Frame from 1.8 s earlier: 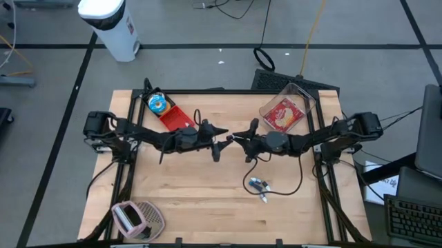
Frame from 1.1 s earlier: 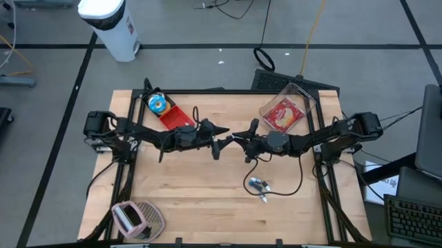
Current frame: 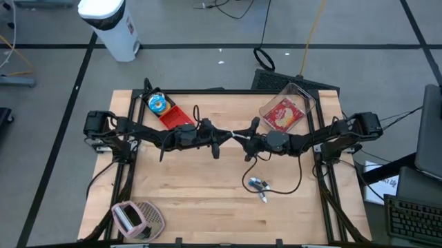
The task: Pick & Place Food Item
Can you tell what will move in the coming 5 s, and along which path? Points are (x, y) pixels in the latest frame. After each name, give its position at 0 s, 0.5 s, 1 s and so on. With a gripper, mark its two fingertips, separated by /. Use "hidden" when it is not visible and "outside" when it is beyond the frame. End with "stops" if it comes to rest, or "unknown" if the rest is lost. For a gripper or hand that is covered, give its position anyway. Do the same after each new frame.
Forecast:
small dark bottle with white tip: (234, 135) (218, 127) (194, 124) (179, 123) (178, 123) (179, 125) (184, 129) stops
robot's left gripper: (231, 132)/(231, 134) (224, 126)/(225, 128) (191, 120)/(193, 121) (178, 121)/(180, 122) (177, 121)/(179, 122) (176, 121)/(179, 122) (176, 121)/(179, 122) (183, 123)/(186, 125) (196, 136)/(198, 142) (215, 147)/(218, 158) (220, 144)/(224, 154)
robot's right gripper: (231, 136)/(232, 133) (240, 132)/(243, 123) (247, 129)/(251, 120) (247, 127)/(251, 119) (247, 127)/(251, 119) (247, 127)/(251, 119) (247, 127)/(251, 119) (247, 129)/(251, 120) (250, 171)/(249, 160) (269, 191)/(269, 179) (267, 193)/(268, 183)

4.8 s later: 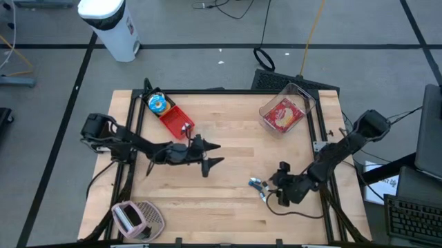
small dark bottle with white tip: (266, 185) (266, 185) (267, 185) (264, 179) (255, 165) (249, 155) (247, 153) (247, 153) (246, 152) (245, 149) (223, 143)
robot's left gripper: (221, 147)/(224, 158) (220, 144)/(224, 154) (220, 145)/(224, 155) (220, 145)/(224, 155) (231, 147)/(235, 154) (239, 147)/(244, 154) (240, 148)/(245, 154) (242, 146)/(247, 153) (247, 148)/(250, 153) (248, 148)/(249, 150) (230, 143)/(232, 145)
robot's right gripper: (269, 191)/(269, 181) (266, 191)/(266, 182) (266, 186)/(267, 180) (268, 186)/(267, 183) (252, 167)/(252, 164) (244, 154)/(244, 151) (242, 153)/(242, 150) (242, 153)/(242, 150) (242, 153)/(243, 149) (245, 151)/(247, 145) (256, 152)/(258, 146)

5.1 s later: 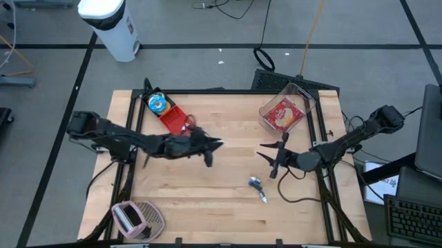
small dark bottle with white tip: (218, 142) (190, 131) (179, 124) stops
robot's left gripper: (222, 140)/(224, 143) (187, 126)/(190, 127) (180, 122)/(183, 123) (180, 122)/(184, 123) (190, 127)/(196, 130) (192, 129)/(199, 133) stops
robot's right gripper: (257, 152)/(259, 145) (259, 148)/(262, 142) (259, 148)/(262, 142) (259, 148)/(262, 142) (258, 175)/(257, 166) (258, 187)/(258, 178) (257, 181)/(257, 174) (255, 178)/(255, 171) (254, 180)/(252, 172) (253, 179)/(250, 170) (254, 182)/(252, 175)

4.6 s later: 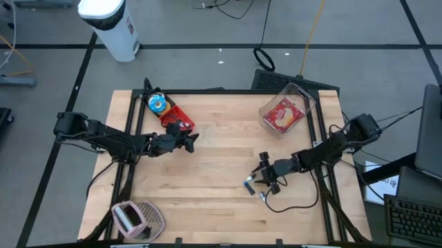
small blue bottle with white tip: (251, 177) (250, 176) (250, 175) (249, 174) (250, 175) (249, 167) (242, 157) (239, 157) (237, 157) (232, 151) (215, 141)
robot's left gripper: (192, 131)/(199, 134) (192, 131)/(199, 134) (192, 131)/(199, 134) (192, 131)/(199, 134) (192, 131)/(198, 135) (197, 133)/(202, 136) (217, 144)/(221, 150) (240, 152)/(244, 160) (241, 152)/(245, 159) (242, 153)/(243, 155) (220, 138)/(222, 140)
robot's right gripper: (253, 181)/(251, 172) (254, 182)/(252, 175) (252, 177)/(251, 171) (251, 179)/(250, 170) (249, 178)/(248, 173) (247, 168)/(247, 164) (239, 157)/(239, 154) (239, 157)/(240, 154) (238, 158)/(239, 155) (239, 157)/(240, 152) (245, 150)/(248, 144)

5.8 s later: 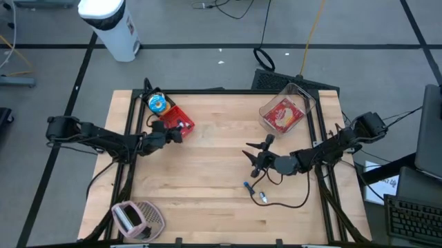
small grey bottle with white tip: (263, 197) (263, 197) (263, 197) (263, 197) (263, 197) (264, 199) (261, 179) (251, 168) (243, 162) (239, 161) (237, 159)
robot's left gripper: (180, 127)/(182, 127) (178, 125)/(181, 125) (188, 129)/(192, 132) (191, 133)/(194, 137) (191, 135)/(194, 140) (192, 138)/(194, 143) (191, 137)/(194, 140) (208, 150)/(210, 156) (238, 159)/(241, 167) (240, 154)/(244, 161) (242, 156)/(243, 158)
robot's right gripper: (243, 150)/(245, 143) (243, 150)/(245, 144) (250, 179)/(251, 172) (261, 200)/(261, 192) (262, 204)/(262, 195) (260, 199)/(261, 193) (255, 182)/(255, 178) (244, 163)/(244, 160) (240, 161)/(241, 158) stops

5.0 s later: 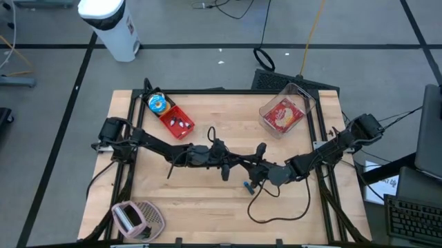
small grey bottle with white tip: (237, 159) (214, 147) (191, 136) (178, 129) stops
small dark bottle with blue cap: (249, 188) (249, 188) (249, 188) (249, 188) (249, 188) (249, 188) (249, 188) (248, 187) (248, 183) (242, 165) (240, 162)
robot's left gripper: (242, 156)/(243, 158) (236, 148)/(237, 150) (201, 130)/(202, 132) (183, 124)/(185, 125) (181, 124)/(186, 125) (196, 131)/(200, 134) (196, 132)/(200, 135) (196, 132)/(200, 135) (201, 138)/(203, 142) (221, 150)/(225, 156) (238, 158)/(242, 165)
robot's right gripper: (238, 161)/(239, 158) (246, 161)/(248, 156) (258, 156)/(260, 150) (256, 157)/(259, 151) (256, 157)/(258, 151) (253, 187)/(253, 181) (252, 198)/(252, 188) (250, 191)/(250, 185) (248, 186)/(248, 183) (243, 166)/(244, 163) (241, 162)/(241, 159)

